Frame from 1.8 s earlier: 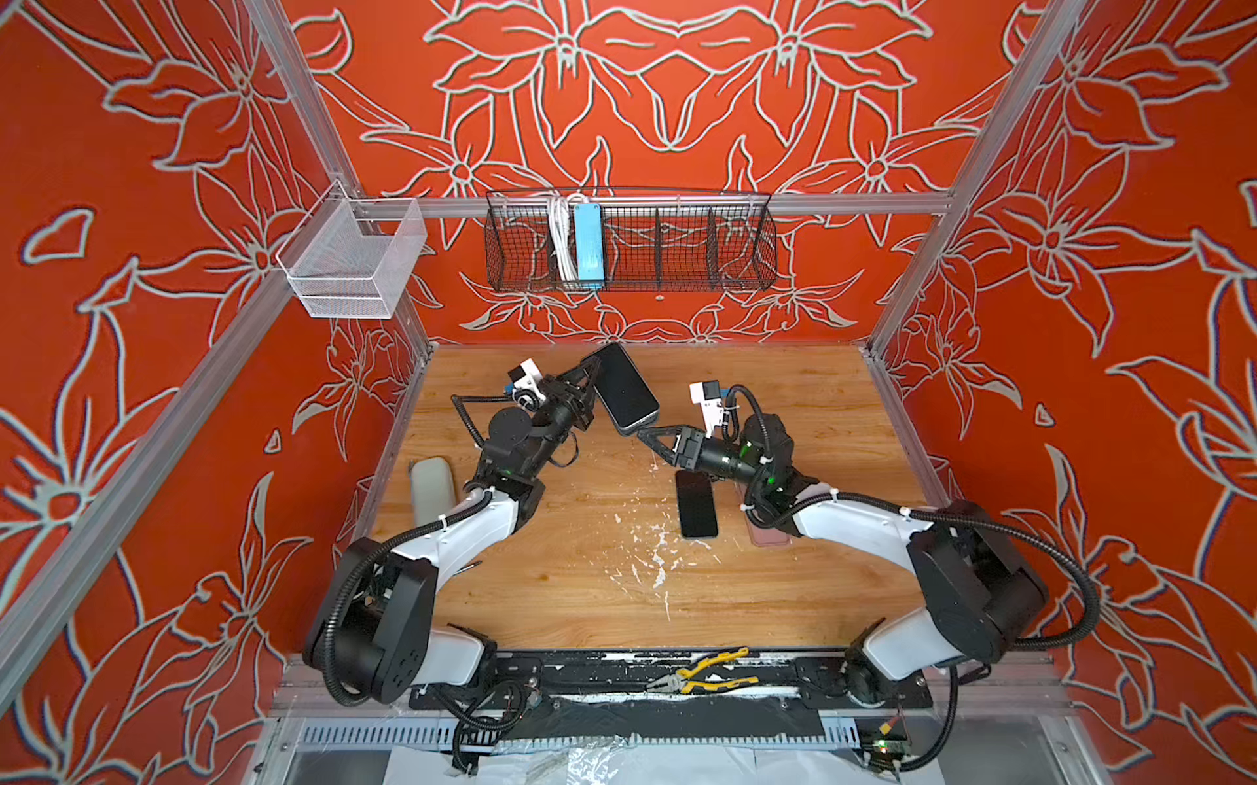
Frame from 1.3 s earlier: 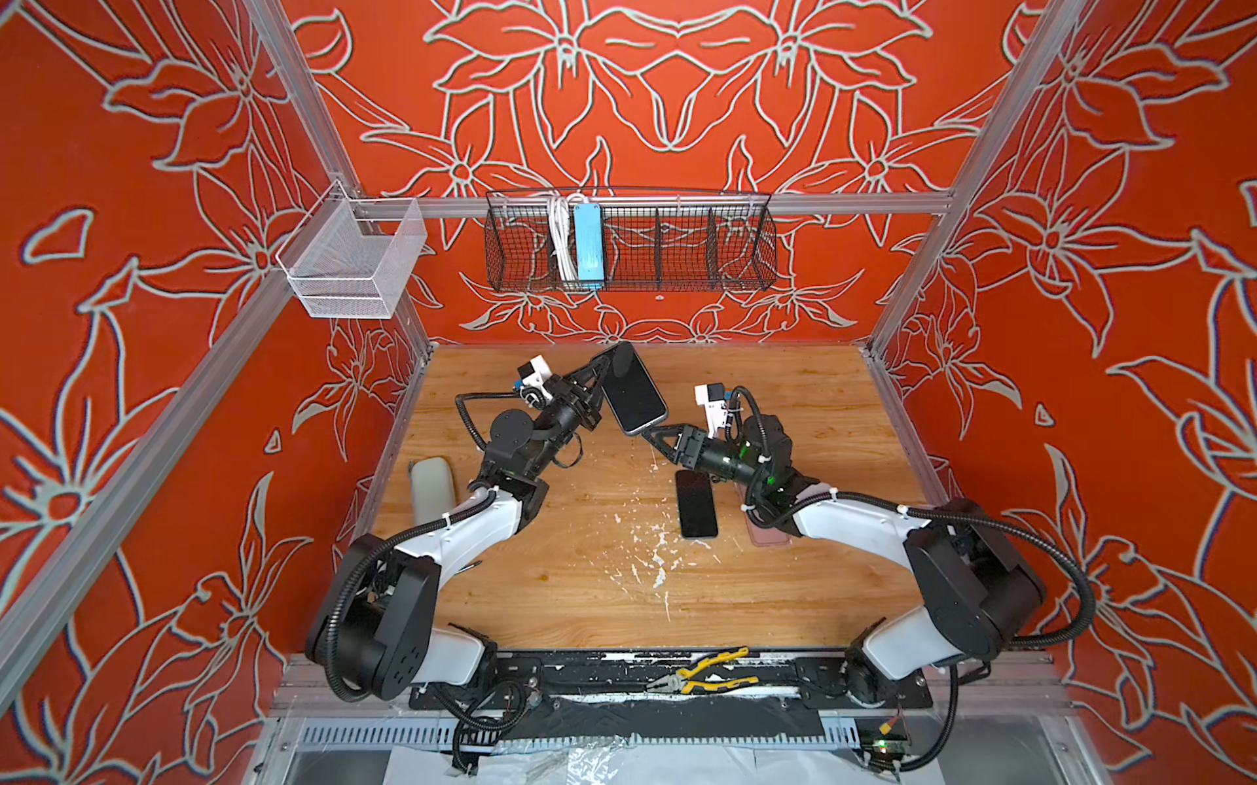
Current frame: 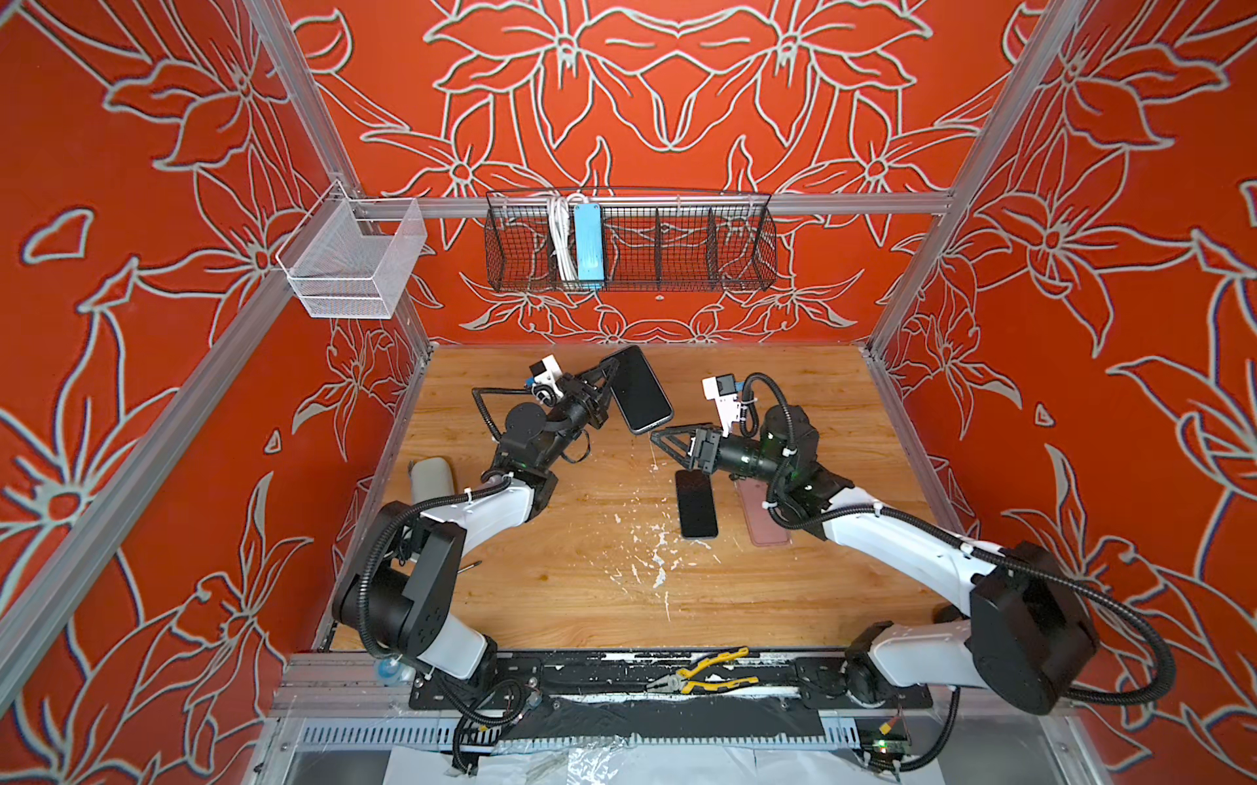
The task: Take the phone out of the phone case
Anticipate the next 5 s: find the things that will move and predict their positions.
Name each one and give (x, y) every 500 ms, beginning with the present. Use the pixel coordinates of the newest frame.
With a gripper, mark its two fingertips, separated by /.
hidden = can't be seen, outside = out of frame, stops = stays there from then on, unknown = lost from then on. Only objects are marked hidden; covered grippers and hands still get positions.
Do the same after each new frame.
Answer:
robot's right gripper: (654, 435)/(664, 431) (655, 432)/(665, 429) (655, 431)/(665, 427) (655, 431)/(664, 426) (657, 427)/(667, 424) (656, 426)/(666, 425) (657, 422)/(665, 421) (658, 408)/(661, 409) stops

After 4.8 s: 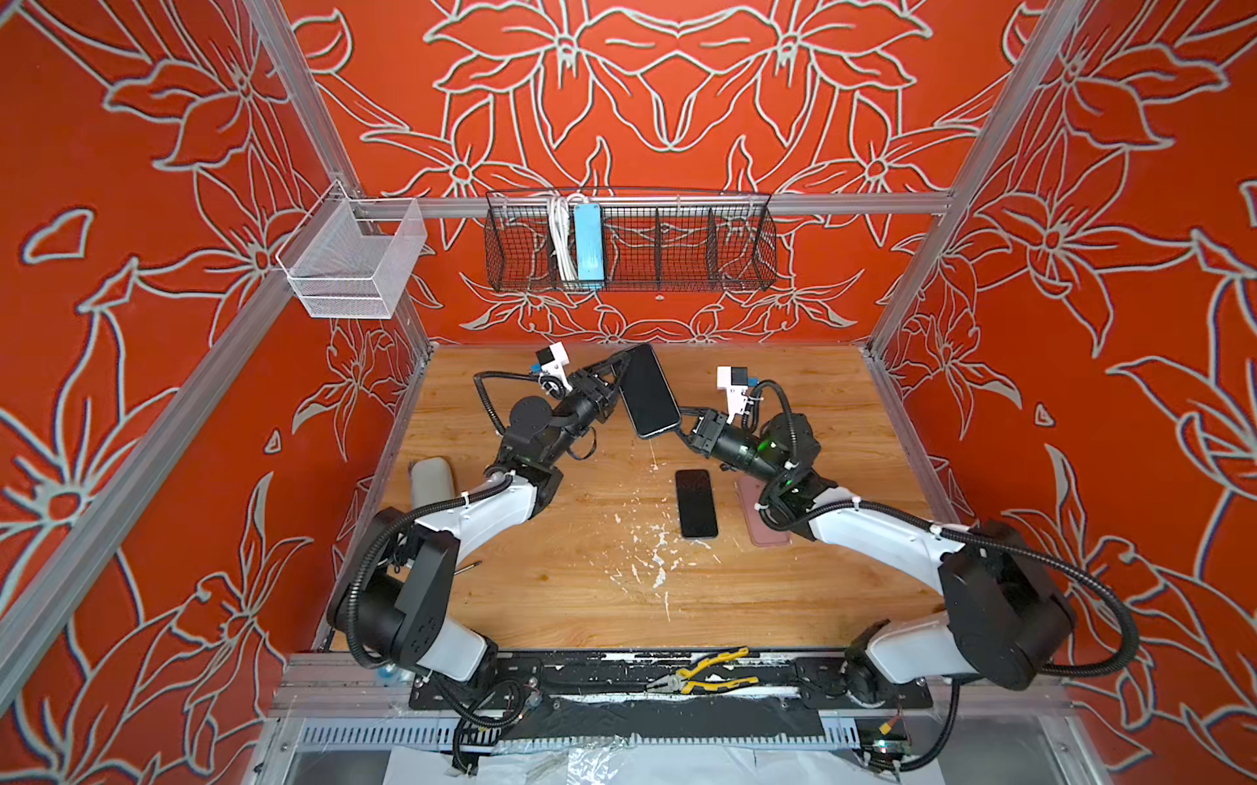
robot's left gripper: (628, 361)/(628, 356) (627, 364)/(627, 352) (625, 377)/(626, 362) (624, 393)/(627, 376) (616, 404)/(624, 383) (623, 422)/(630, 394) (644, 433)/(650, 401) (655, 428)/(661, 395) (662, 422)/(665, 388) stops

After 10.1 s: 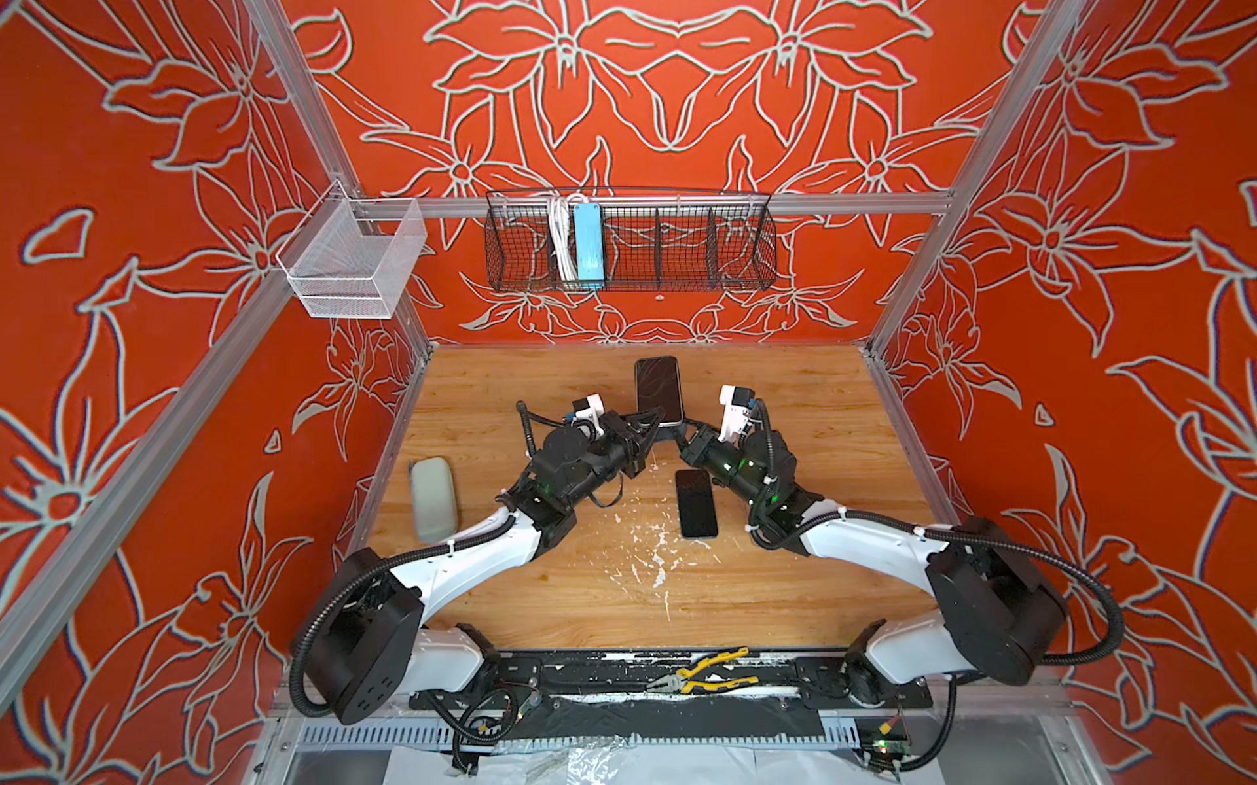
black smartphone: (658, 391) (665, 392) (671, 393) (672, 394) (667, 397) (650, 399) (633, 401) stops
black phone case: (658, 396) (665, 398) (672, 398) (682, 396) (698, 396) (729, 410) (775, 446) (799, 475) (799, 480) (799, 486) (798, 491)
robot's left gripper: (665, 416)/(665, 413) (670, 417)/(670, 415) (675, 420)/(675, 417) (678, 420)/(678, 417) (668, 416)/(668, 413) (659, 430)/(659, 428) (632, 426)/(633, 423) (631, 427)/(631, 425) stops
robot's right gripper: (671, 415)/(672, 416) (677, 416)/(679, 416) (685, 417)/(687, 418) (695, 414)/(697, 415) (712, 413)/(714, 413) (726, 422)/(727, 423) (804, 452)/(806, 453) (810, 498)/(812, 499) stops

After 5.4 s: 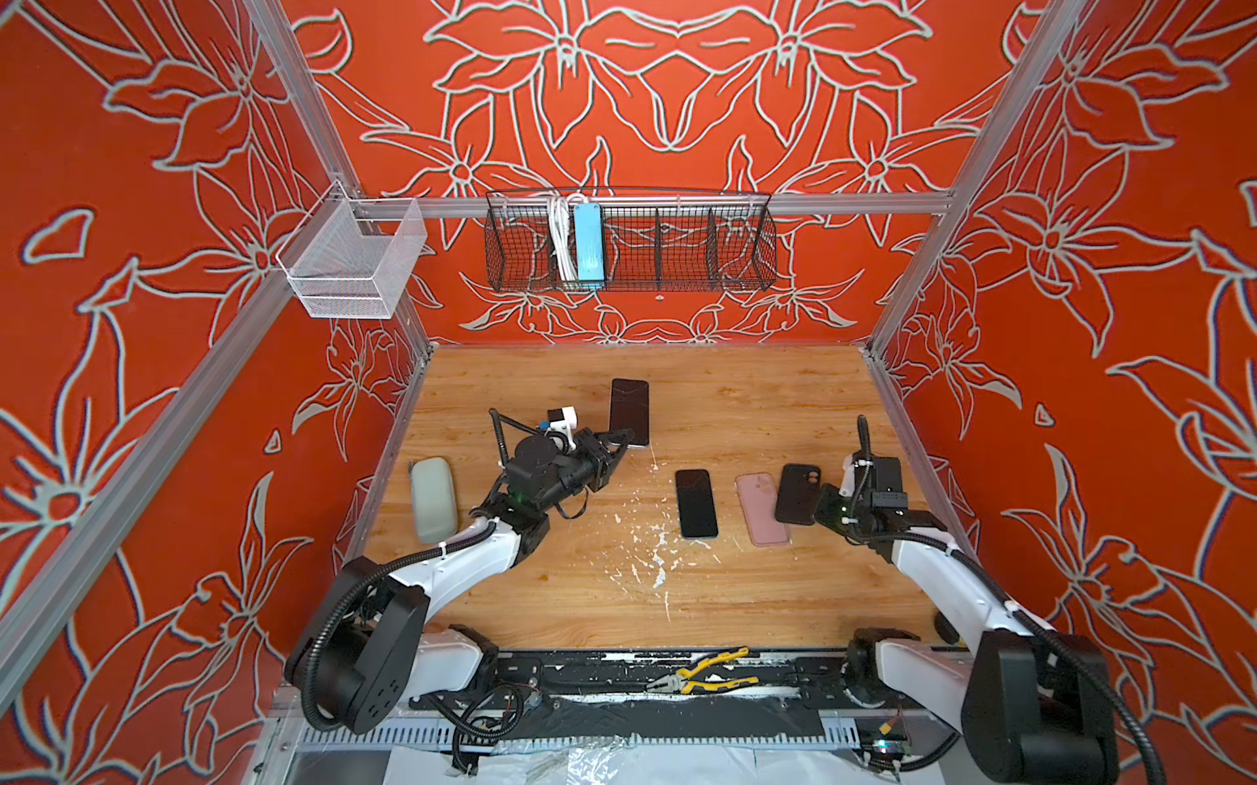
black smartphone: (628, 412) (631, 414) (631, 426) (625, 457) (629, 482) (639, 495) (642, 497) stops
robot's left gripper: (632, 436)/(632, 434) (633, 437)/(634, 435) (632, 449)/(633, 447) (624, 485)/(625, 483) (630, 508)/(632, 506) (640, 518)/(641, 517) (642, 523)/(646, 517) (644, 530)/(649, 521) (644, 533)/(651, 518) (643, 535)/(654, 513) (635, 540)/(657, 509)
robot's right gripper: (813, 501)/(819, 504) (814, 508)/(824, 515) (780, 483)/(802, 494) (746, 481)/(773, 491) (724, 468)/(764, 481) (729, 467)/(769, 481) (732, 467)/(773, 481) (737, 471)/(780, 485) (741, 475)/(784, 489) stops

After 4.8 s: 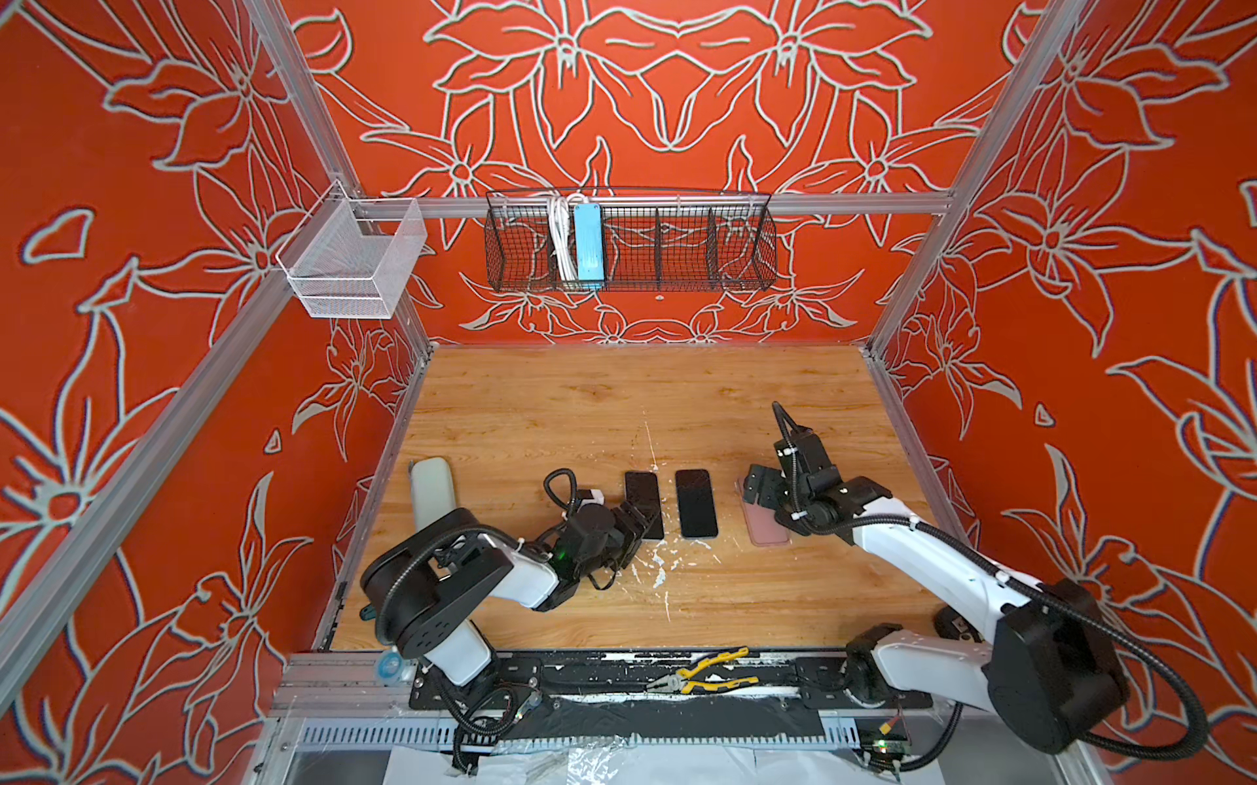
black phone case: (797, 500) (797, 500) (797, 500) (797, 500) (797, 500) (798, 500) (803, 497) (812, 497) (821, 498) stops
robot's left gripper: (642, 536)/(657, 510) (630, 543)/(657, 511) (600, 554)/(635, 522) (559, 536)/(592, 504) (552, 543)/(585, 510) (552, 543)/(584, 509) (552, 543)/(585, 510) (552, 543)/(584, 509) (552, 544)/(583, 510) (551, 532)/(585, 501) (518, 462)/(556, 439)
robot's right gripper: (745, 479)/(790, 492) (747, 471)/(792, 484) (763, 473)/(804, 486) (768, 487)/(790, 493) (771, 490)/(783, 493) (775, 494)/(780, 495) (780, 494)/(780, 494) (804, 493)/(804, 493) (804, 497)/(809, 498) (801, 490)/(813, 493) (801, 440)/(836, 449)

